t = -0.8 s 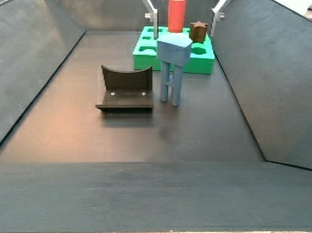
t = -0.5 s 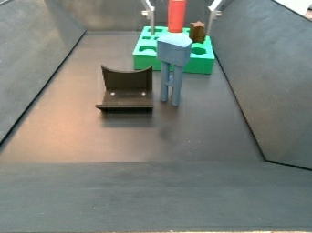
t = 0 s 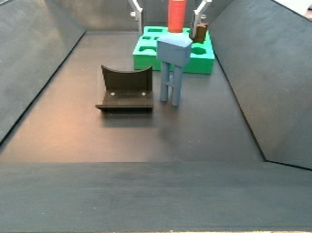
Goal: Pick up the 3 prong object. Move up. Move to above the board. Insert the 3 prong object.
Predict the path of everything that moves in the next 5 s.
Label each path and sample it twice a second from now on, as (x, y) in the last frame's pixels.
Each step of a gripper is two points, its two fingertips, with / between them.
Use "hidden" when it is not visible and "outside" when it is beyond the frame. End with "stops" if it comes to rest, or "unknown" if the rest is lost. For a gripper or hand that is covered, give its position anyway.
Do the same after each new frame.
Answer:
blue three-prong object: (173, 66) (173, 66) (173, 66) (173, 66) (171, 65) (173, 62) (174, 55) (176, 45) (180, 25) (184, 6) hidden
gripper: (145, 34)/(189, 36) (145, 34)/(188, 37) (147, 35)/(189, 41) (151, 39)/(189, 47) (159, 50)/(181, 55) (165, 49)/(181, 52) (165, 49)/(181, 53) (167, 28)/(184, 31) (170, 0)/(188, 2) outside outside

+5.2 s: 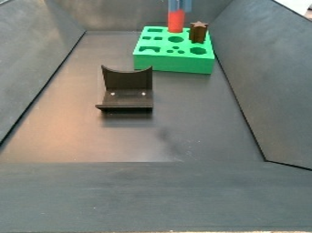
blue three-prong object: hidden hidden hidden hidden hidden hidden hidden (175, 18) (176, 21) (177, 24) (178, 28)
gripper: outside outside outside outside outside outside outside outside (168, 4)/(183, 3) (169, 5)/(183, 4) (171, 12)/(186, 12)

